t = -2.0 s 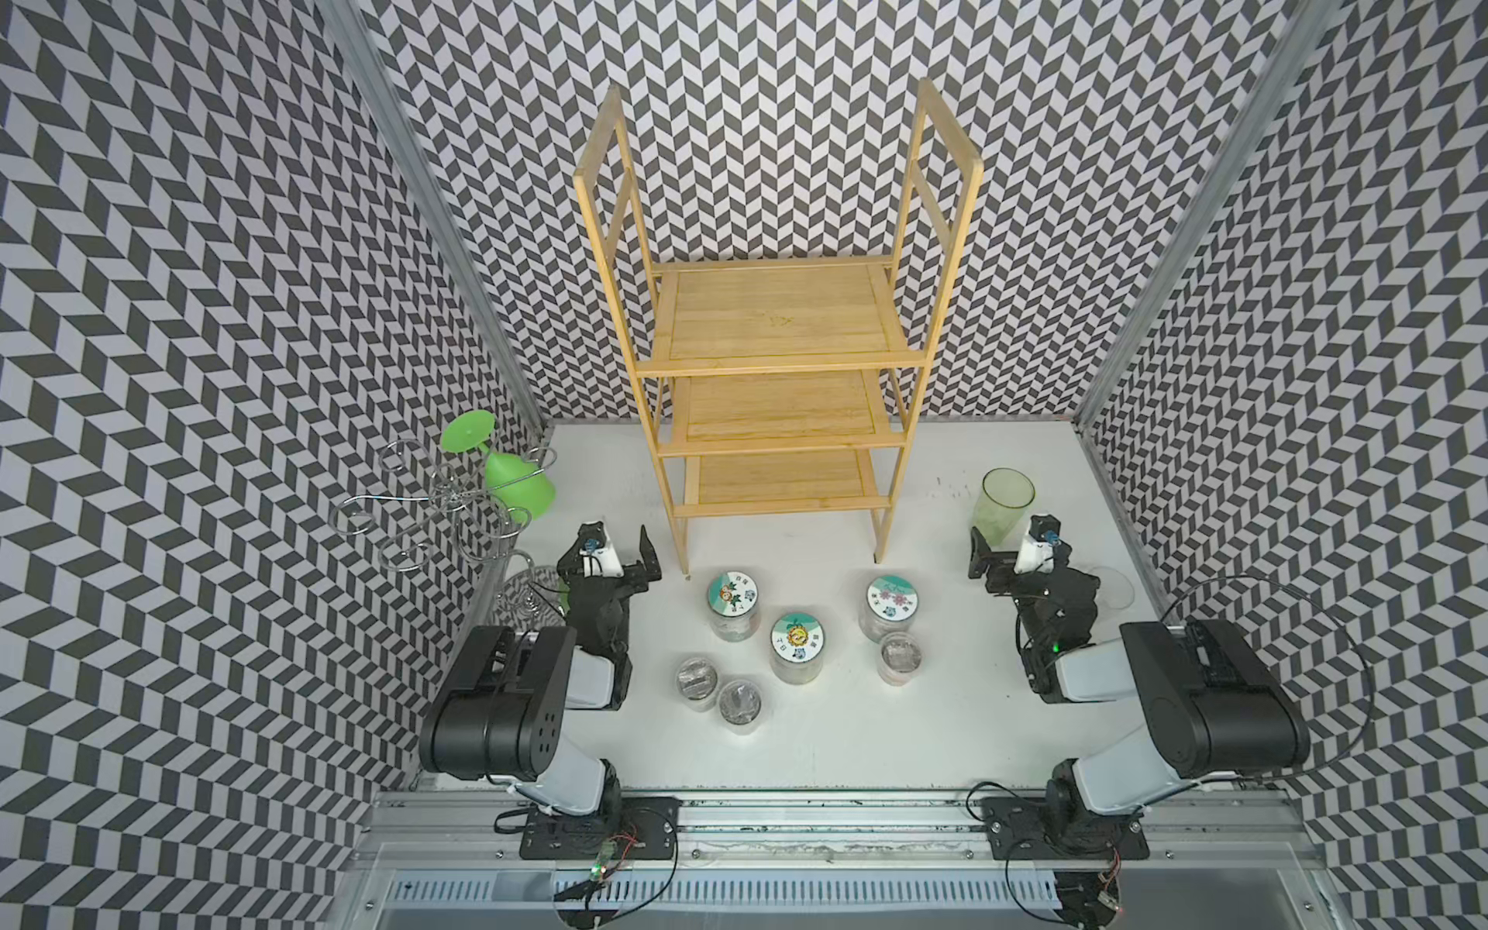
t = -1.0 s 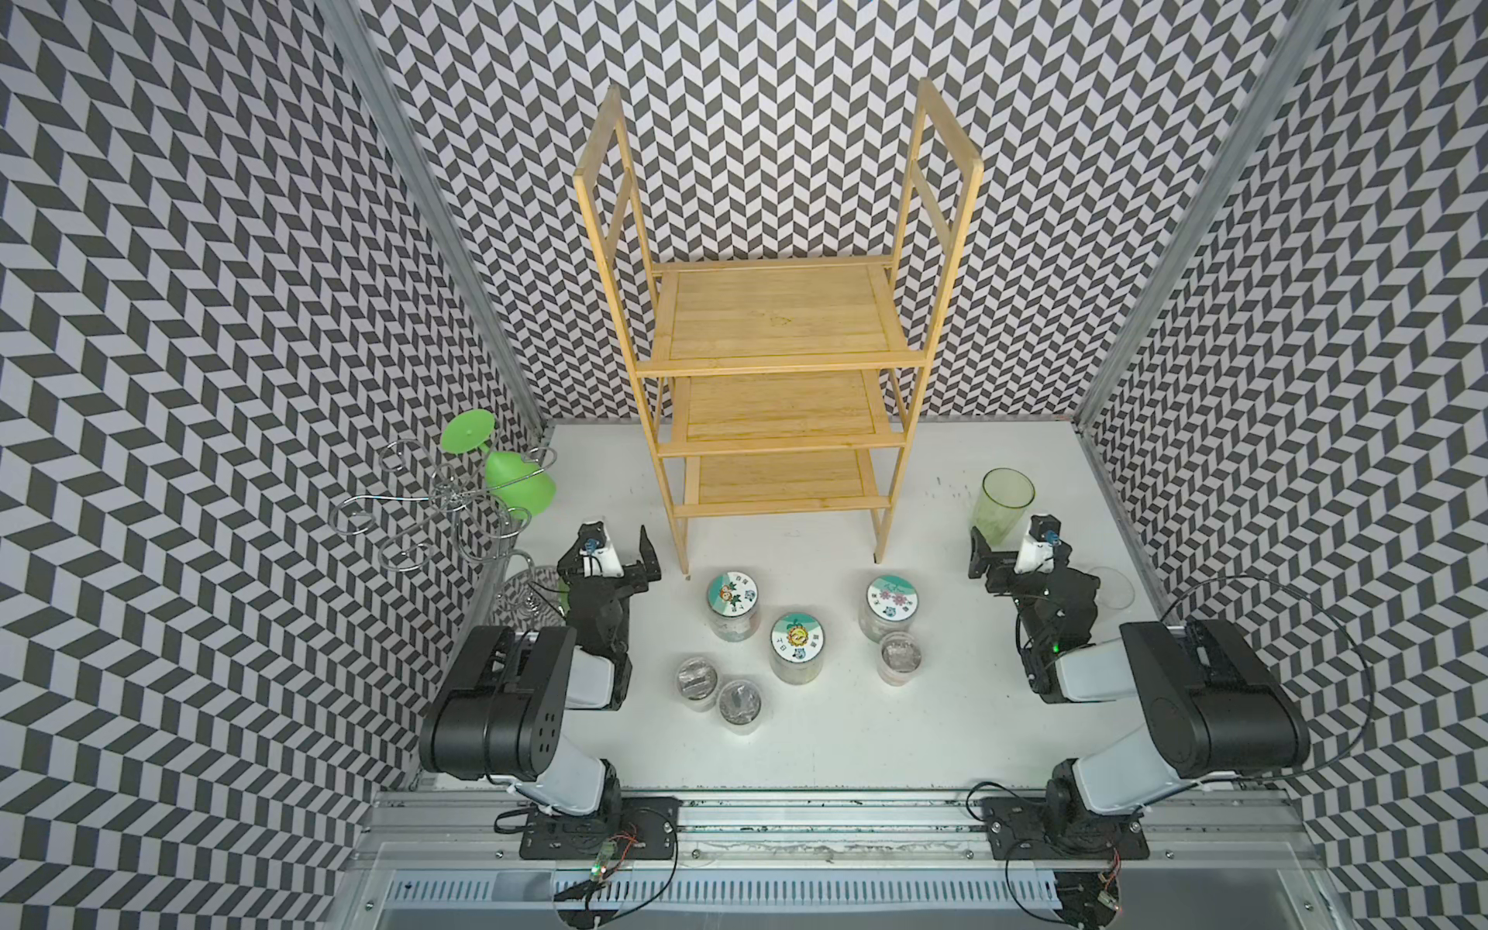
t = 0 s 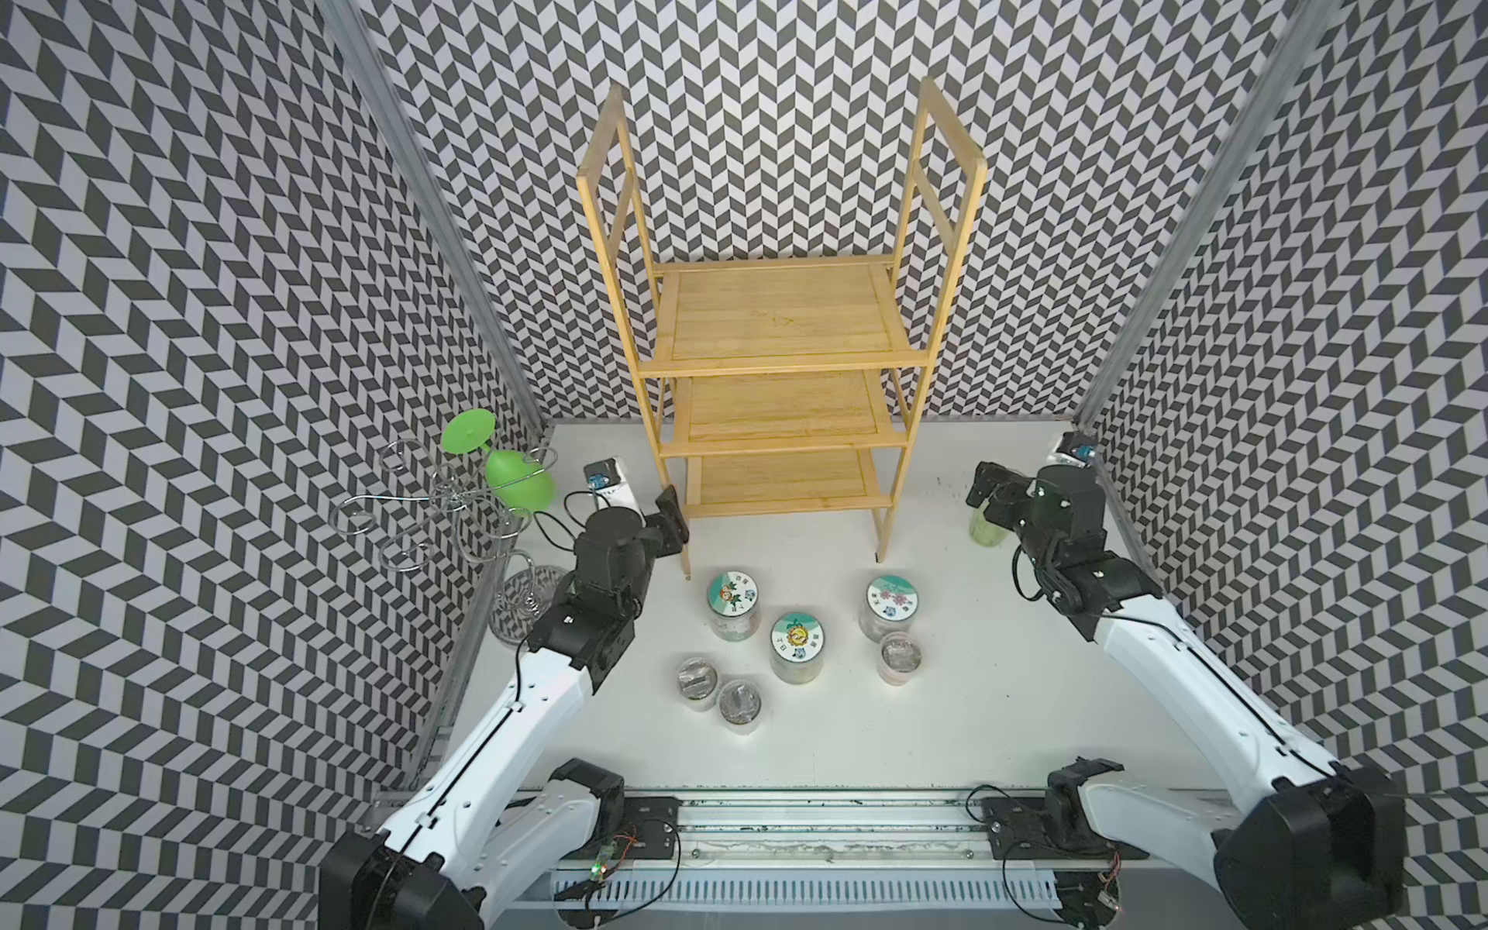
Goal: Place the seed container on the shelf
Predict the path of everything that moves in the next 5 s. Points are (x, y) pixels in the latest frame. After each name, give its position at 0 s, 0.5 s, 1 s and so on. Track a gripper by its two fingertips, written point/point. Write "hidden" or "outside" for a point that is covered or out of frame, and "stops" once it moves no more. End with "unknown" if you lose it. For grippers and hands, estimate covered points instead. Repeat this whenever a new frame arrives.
robot's left gripper: (628, 500)/(672, 489) (641, 589)/(683, 571) (644, 613)/(689, 596) (647, 606)/(694, 589) stops
robot's right gripper: (982, 465)/(1039, 490) (984, 561)/(1042, 594) (909, 646)/(975, 665) (877, 656)/(944, 666) (876, 654)/(942, 662) (868, 655)/(931, 661) (874, 664)/(930, 668) stops

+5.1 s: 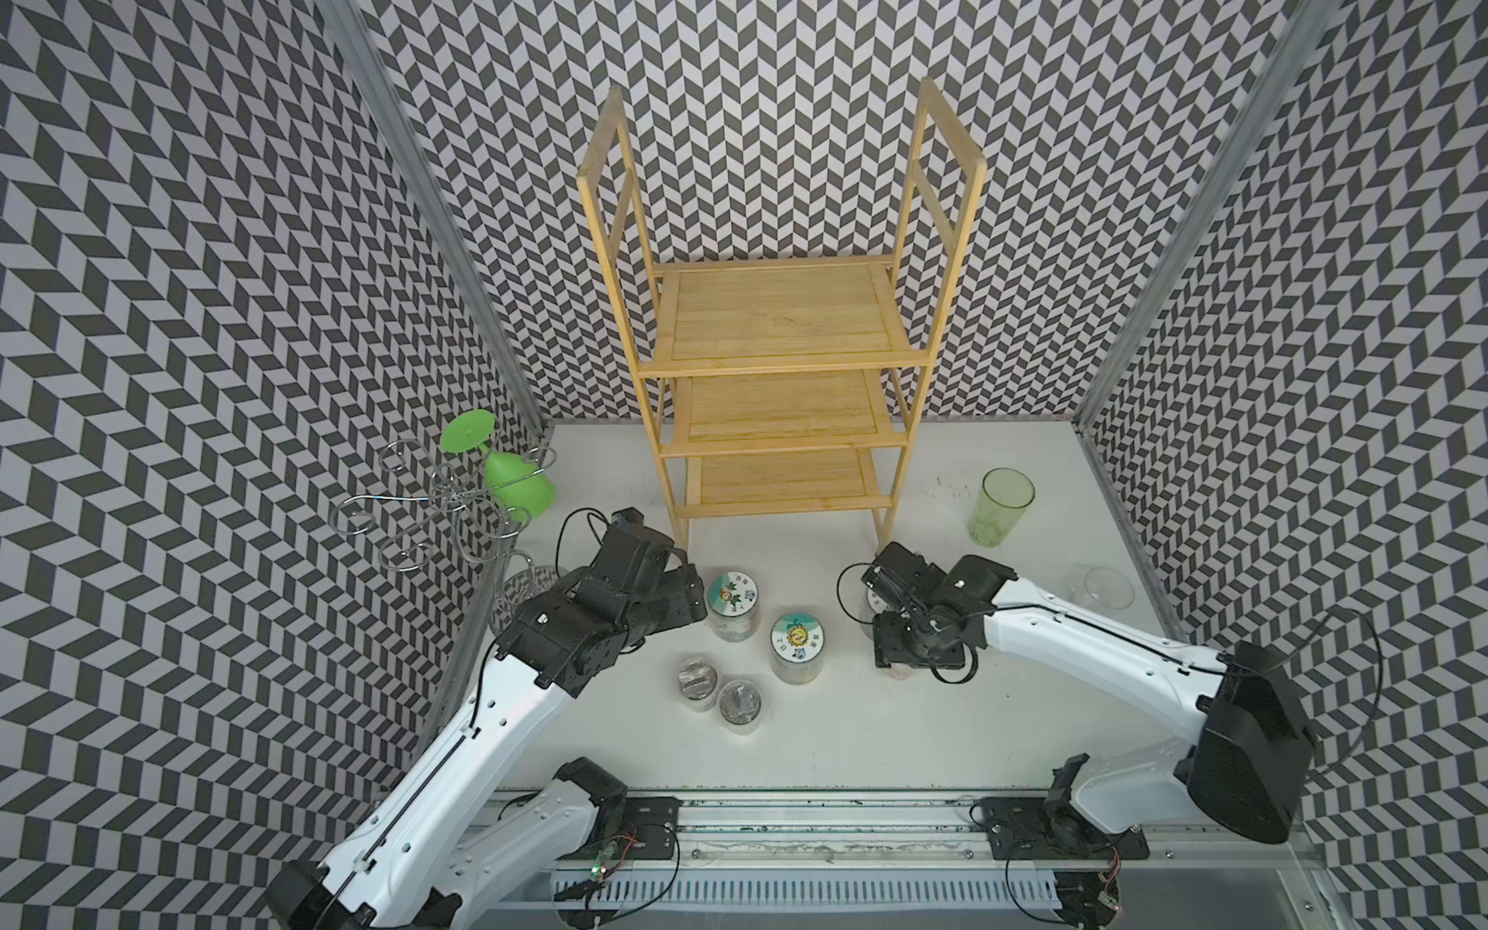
small clear container with red seeds: (900, 658) (890, 643) (880, 615) (875, 603) (868, 608) (866, 610) (865, 611) (863, 611) (862, 611) (861, 611) (845, 610)
robot's left gripper: (649, 599)/(701, 585) (681, 575)/(727, 590) (736, 579)/(775, 621) (799, 598)/(838, 666) (813, 579)/(856, 648) (829, 584)/(868, 653) (843, 574)/(881, 643) (846, 577)/(876, 632) (853, 586)/(875, 628) (853, 589)/(873, 627) (839, 594)/(859, 631)
robot's right gripper: (881, 653)/(928, 654) (873, 639)/(921, 638) (867, 590)/(911, 597) (861, 590)/(903, 599) (855, 595)/(895, 605) (851, 599)/(891, 608) (847, 601)/(886, 610) (846, 600)/(884, 608) (845, 601)/(883, 610) (841, 601)/(885, 610) (846, 564)/(899, 581)

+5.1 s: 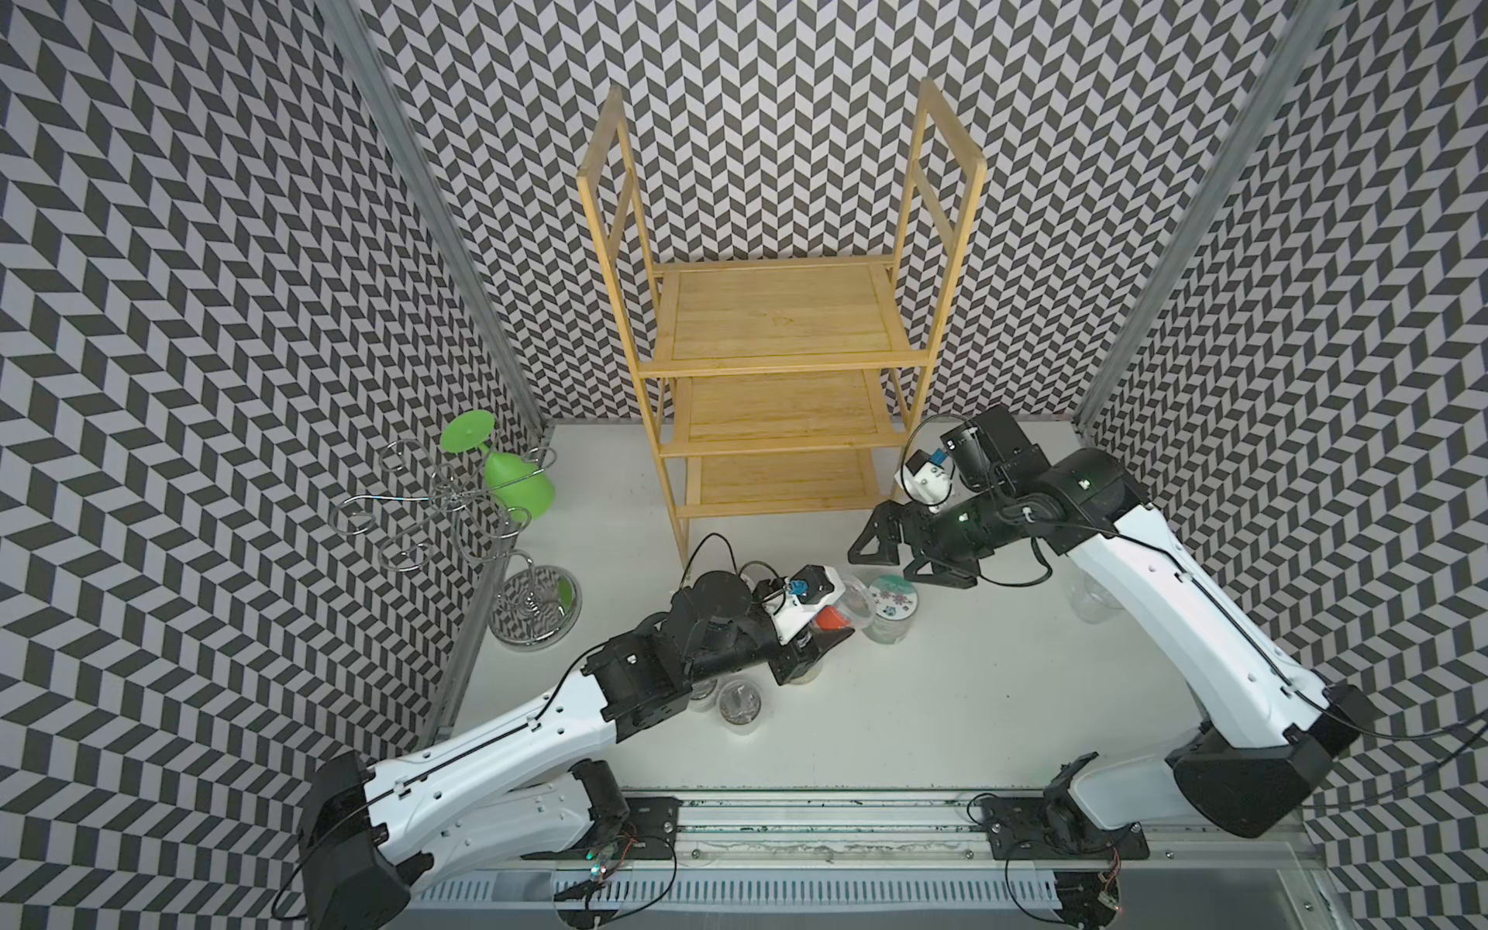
small clear container with red seeds: (842, 609) (802, 530) (779, 432) (743, 326) (736, 267) (734, 261) (725, 274) (695, 270) (696, 279) (697, 290) (695, 293)
robot's left gripper: (830, 592)/(850, 629) (785, 516)/(818, 552) (758, 426)/(800, 449) (726, 336)/(775, 348) (702, 245)/(754, 249) (704, 265)/(754, 268) (695, 279)/(745, 282) (667, 274)/(720, 275) (671, 288)/(726, 291) stops
robot's right gripper: (850, 558)/(904, 576) (882, 595)/(941, 613) (889, 625)/(950, 641) (891, 644)/(950, 657) (899, 637)/(957, 648) stops

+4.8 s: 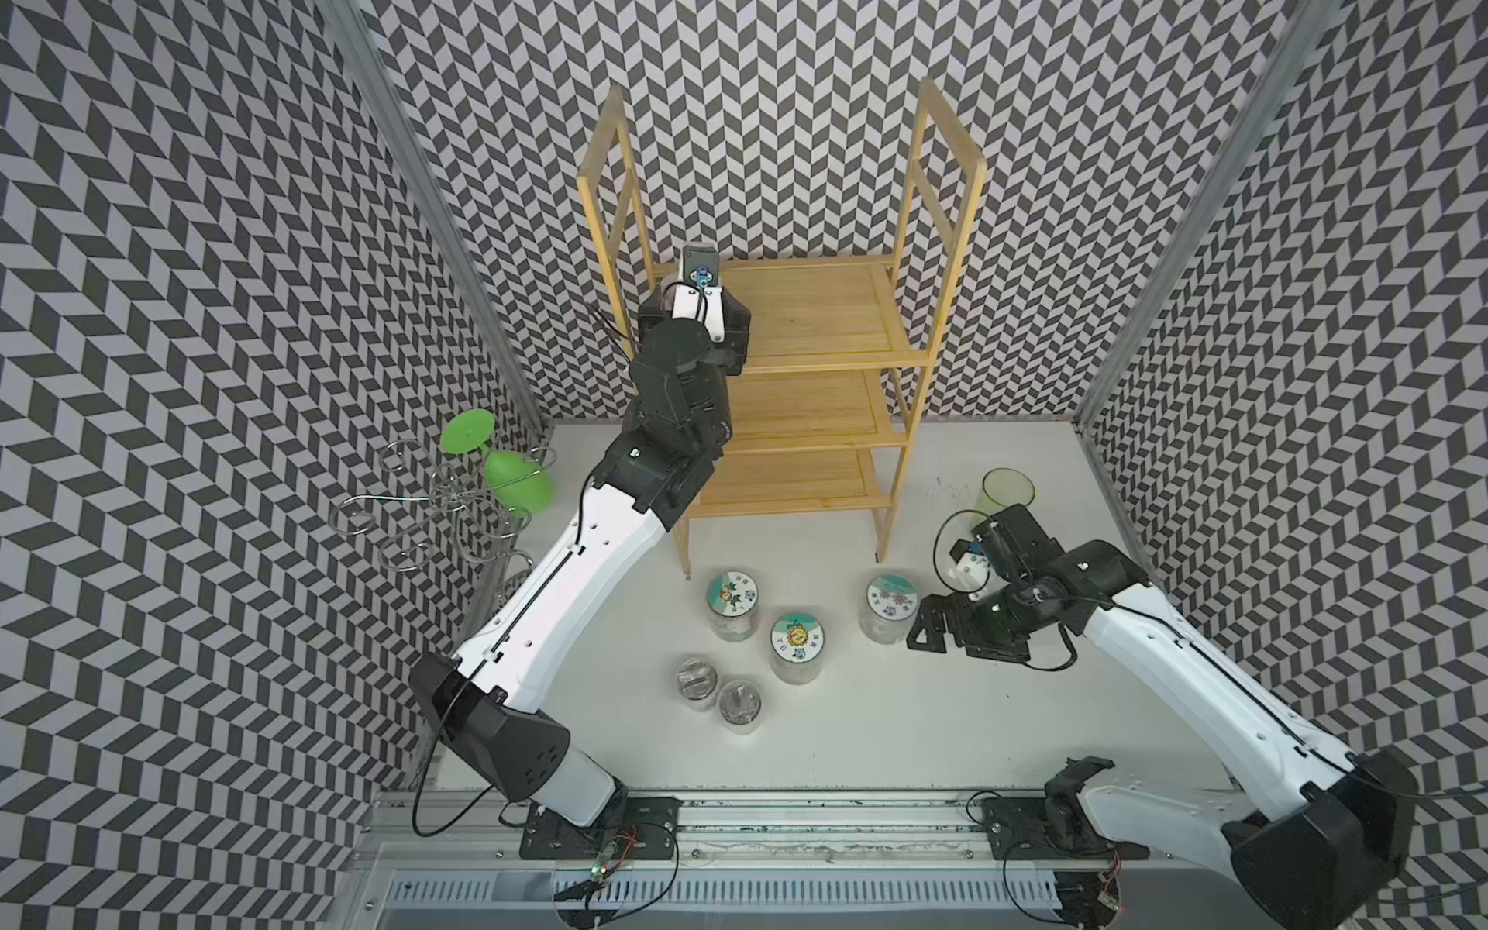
robot's left gripper: (660, 288)/(721, 291) (666, 289)/(725, 292) (672, 294)/(735, 300) (673, 295)/(744, 303) (655, 295)/(740, 303) (653, 316)/(740, 325) (655, 367)/(749, 379) (656, 472)/(739, 476) (678, 584)/(746, 587) (701, 671)/(764, 673) (708, 715)/(775, 717)

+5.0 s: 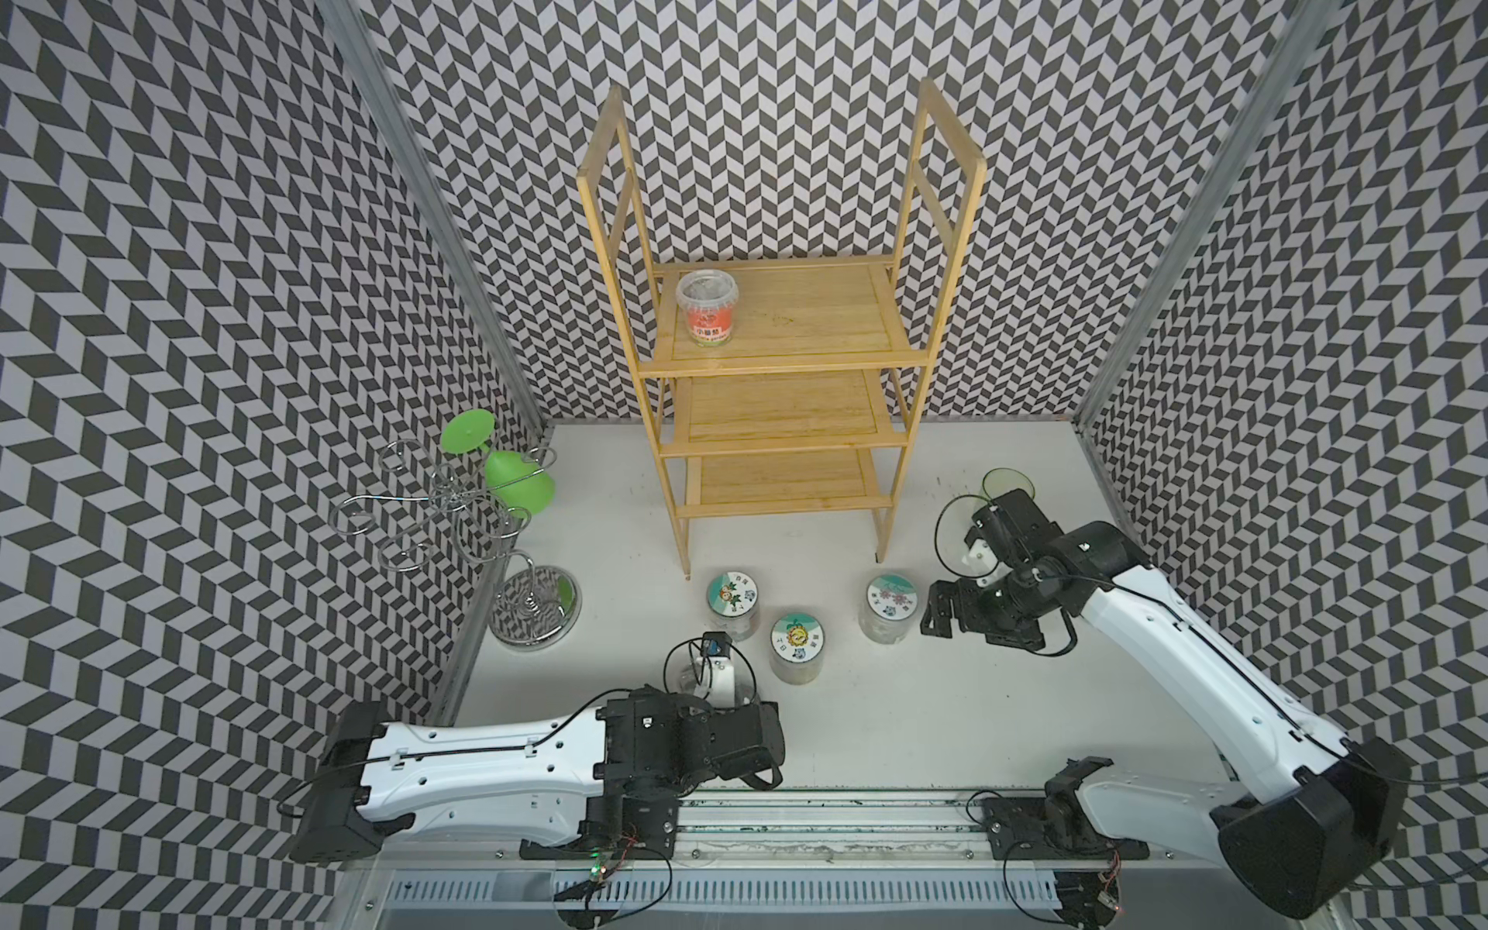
robot's left gripper: (708, 715)/(775, 717) (711, 724)/(778, 723) (714, 711)/(779, 713) (730, 701)/(790, 709) (735, 700)/(792, 714) (736, 700)/(792, 719) (740, 702)/(789, 722) (743, 705)/(786, 726) (762, 677)/(806, 700) (772, 625)/(818, 649) (763, 584)/(810, 606)
robot's right gripper: (923, 629)/(986, 639) (923, 630)/(986, 639) (923, 629)/(985, 637) (922, 628)/(984, 635) (921, 628)/(984, 635) (920, 626)/(982, 634) (919, 627)/(981, 634) (920, 626)/(981, 634) (915, 615)/(973, 620) (923, 625)/(969, 598) (897, 643)/(936, 581)

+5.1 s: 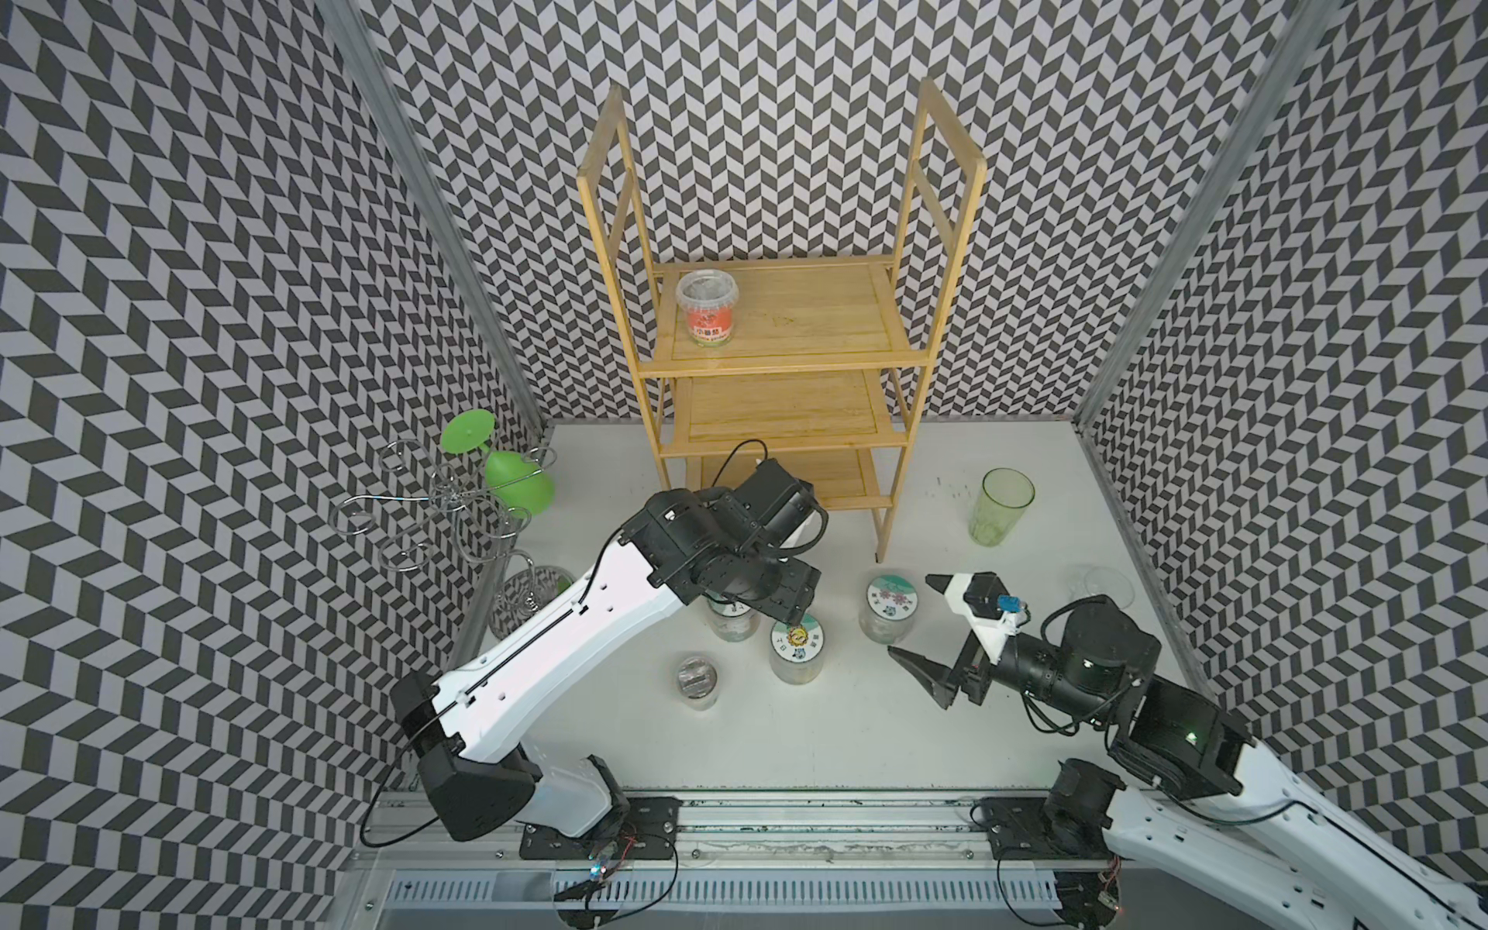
robot's right gripper: (887, 652)/(922, 584) (838, 667)/(868, 592) (808, 640)/(843, 571) (789, 637)/(826, 573) (777, 624)/(815, 561) (776, 613)/(811, 556) (775, 609)/(809, 554) (775, 604)/(804, 556) stops

